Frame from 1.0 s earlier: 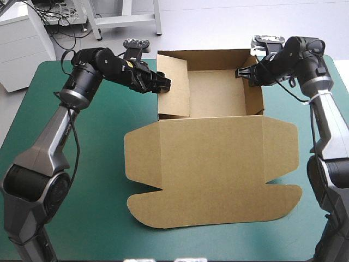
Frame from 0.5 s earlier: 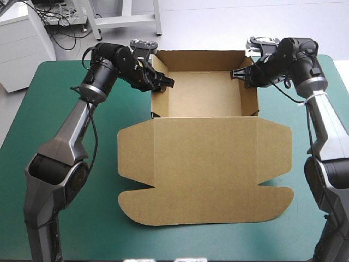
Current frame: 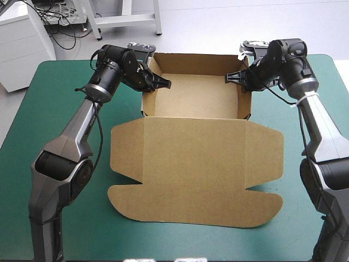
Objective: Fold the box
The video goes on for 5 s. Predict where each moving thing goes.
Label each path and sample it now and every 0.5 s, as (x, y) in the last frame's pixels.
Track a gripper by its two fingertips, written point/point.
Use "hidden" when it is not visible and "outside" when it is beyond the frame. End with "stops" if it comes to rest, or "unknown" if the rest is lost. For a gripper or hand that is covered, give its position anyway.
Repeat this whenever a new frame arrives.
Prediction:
brown cardboard box: (196, 146) (192, 155) (189, 162) (190, 162) (189, 163) (189, 163) (189, 163) (189, 163) (189, 163) (200, 161) (216, 159)
left gripper: (153, 92)/(147, 90) (153, 101)/(147, 100) (153, 109)/(147, 108) (154, 109)/(147, 107) (160, 103)/(142, 96) (142, 97)/(124, 91) (116, 112)/(95, 108) (89, 133)/(71, 130) (74, 150)/(57, 148) (72, 157)/(53, 156) (74, 161)/(51, 159)
right gripper: (243, 92)/(249, 91) (238, 103)/(243, 102) (233, 111)/(239, 110) (232, 111)/(238, 110) (223, 106)/(242, 102) (230, 92)/(248, 88) (233, 88)/(251, 84) (223, 99)/(242, 95) (221, 109)/(240, 105) (233, 108)/(247, 105) (249, 102)/(257, 100)

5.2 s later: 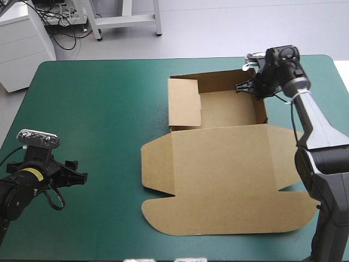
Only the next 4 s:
brown cardboard box: (224, 158) (259, 150) (283, 153) (291, 156) stops
left gripper: (75, 162)/(50, 160) (75, 162)/(50, 160) (75, 163)/(50, 161) (74, 166)/(50, 163) (74, 165)/(50, 163) (75, 163)/(50, 161) (75, 158)/(49, 157) (70, 154)/(43, 153) (69, 176)/(45, 174)
right gripper: (257, 99)/(262, 98) (307, 99)/(312, 99) (338, 107)/(341, 108) (343, 116)/(348, 117) (328, 114)/(346, 115) (326, 99)/(346, 100) (321, 111)/(342, 112) (312, 133)/(336, 132) (290, 167)/(314, 163)

